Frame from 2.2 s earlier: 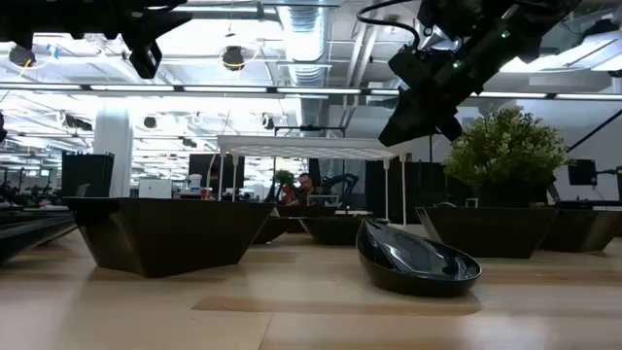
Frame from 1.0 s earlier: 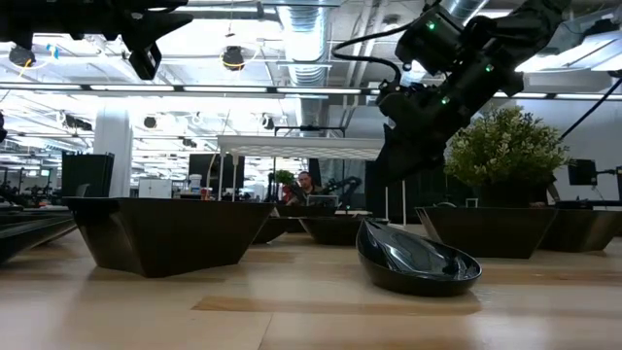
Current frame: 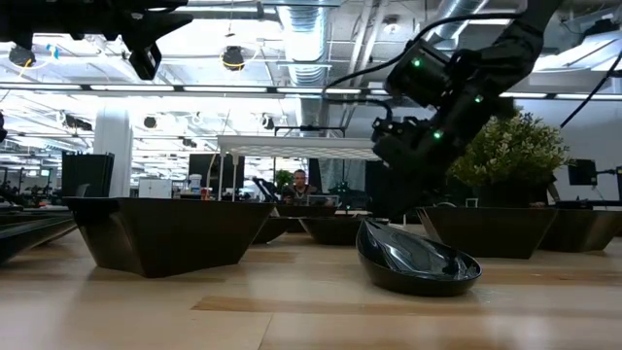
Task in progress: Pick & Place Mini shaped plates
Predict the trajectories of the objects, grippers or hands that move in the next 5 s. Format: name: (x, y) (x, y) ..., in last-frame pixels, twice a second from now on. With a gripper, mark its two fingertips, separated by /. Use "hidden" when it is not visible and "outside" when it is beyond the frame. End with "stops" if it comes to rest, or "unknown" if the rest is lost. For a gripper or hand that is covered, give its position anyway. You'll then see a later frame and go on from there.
small black square dish: hidden hidden hidden hidden hidden hidden hidden (365, 173) (367, 140) (373, 116) (384, 126)
robot's right gripper: (369, 222)/(376, 223) (365, 220)/(371, 221) (365, 220)/(371, 222) (367, 222)/(373, 223) (369, 222)/(370, 223) (370, 222)/(370, 222) (369, 206)/(369, 206) (373, 154)/(373, 154) (375, 117)/(375, 117) (380, 111)/(380, 111) (388, 137)/(388, 137)

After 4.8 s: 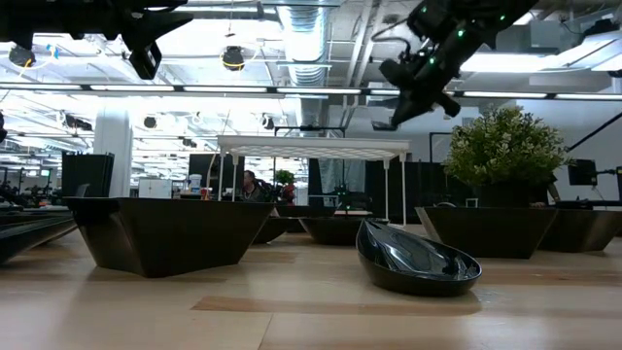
robot's left gripper: (193, 35)/(188, 21) (193, 36)/(188, 22) (193, 36)/(188, 22) (193, 36)/(188, 22) (194, 39)/(189, 25) (190, 36)/(185, 22) (165, 7)/outside outside stops
robot's right gripper: (390, 124)/(390, 124) (386, 141)/(386, 141) (386, 141)/(387, 141) (384, 134)/(387, 135) (381, 67)/(382, 68) (405, 27)/(406, 28) outside outside outside outside outside

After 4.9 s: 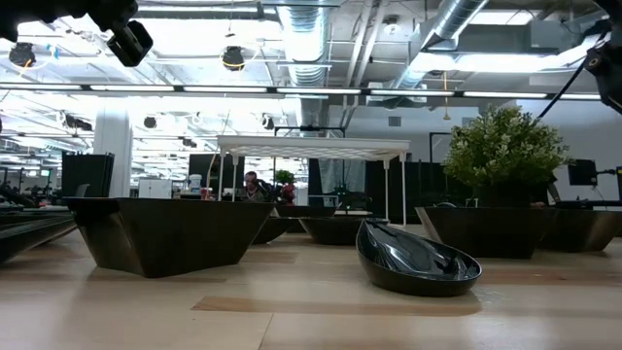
small black dish: hidden hidden hidden (463, 89) (390, 54) (378, 83) (380, 97) (379, 108) (378, 125) (379, 129) (378, 131)
robot's left gripper: outside outside outside outside (162, 2)/outside (182, 24)/(176, 7) (188, 34)/(184, 20) (189, 38)/(187, 24) stops
robot's right gripper: outside outside outside (526, 116)/(526, 116) (377, 54)/(377, 54) (377, 98)/(377, 98) (388, 105)/(388, 105) (381, 118)/(381, 118) (378, 129)/(378, 129) (381, 136)/(381, 136) (380, 135)/(380, 135)

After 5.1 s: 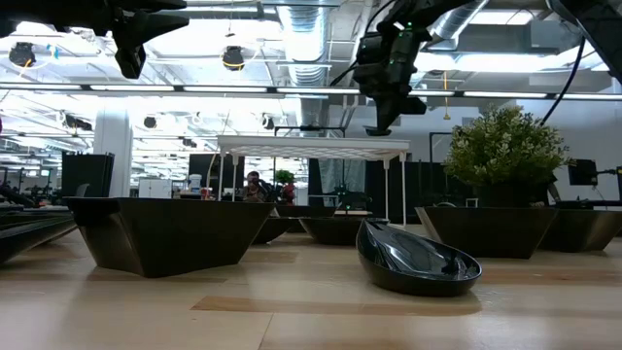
robot's left gripper: (189, 38)/(187, 25) (189, 38)/(187, 25) (189, 38)/(187, 25) (189, 38)/(187, 25) (189, 38)/(187, 24) (189, 38)/(187, 24) (189, 38)/(187, 24) (189, 38)/(187, 24) (185, 29)/(180, 14) (177, 19)/(170, 2) (167, 9)/outside
robot's right gripper: (380, 135)/(380, 135) (385, 138)/(385, 138) (384, 138)/(384, 138) (384, 138)/(384, 138) (382, 138)/(382, 138) (383, 138)/(383, 138) (383, 138)/(384, 139) (382, 136)/(384, 137) (360, 83)/(362, 84) (334, 44)/(336, 45) (352, 10)/(352, 10)

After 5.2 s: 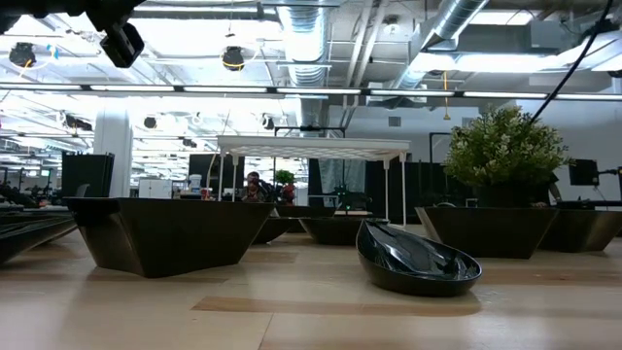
robot's right gripper: outside outside outside outside outside (459, 56)/(463, 99) (473, 160)/(485, 183) (465, 197)/(476, 212) (456, 197)/(466, 211) (455, 195)/(464, 210) (447, 182)/(468, 212)

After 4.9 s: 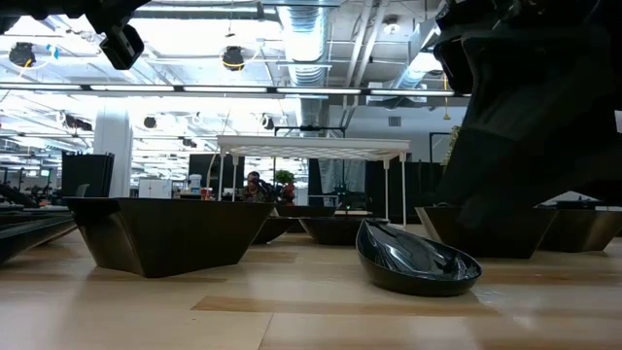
black teardrop dish: (417, 260) (417, 260) (417, 260) (415, 260) (410, 262) (415, 257) (400, 204) (341, 105) (305, 31) (313, 48) (341, 88)
black hexagonal bowl: (486, 231) (486, 231) (480, 228) (474, 226) (473, 222) (472, 222) (464, 230) stops
robot's left gripper: (165, 10)/outside (165, 10)/outside (165, 10)/outside (165, 10)/outside (165, 10)/outside (165, 10)/outside (165, 10)/outside (165, 10)/outside (165, 9)/outside (181, 23)/(177, 6) (189, 37)/(187, 23)
robot's right gripper: (450, 186)/(467, 211) (433, 184)/(457, 216) (428, 243)/(453, 269) (440, 255)/(458, 274) (450, 262)/(461, 274) (456, 267)/(457, 268) (427, 212)/(428, 213) (349, 100)/(349, 100) (315, 44)/(315, 44) (298, 50)/(298, 50) (356, 100)/(356, 100)

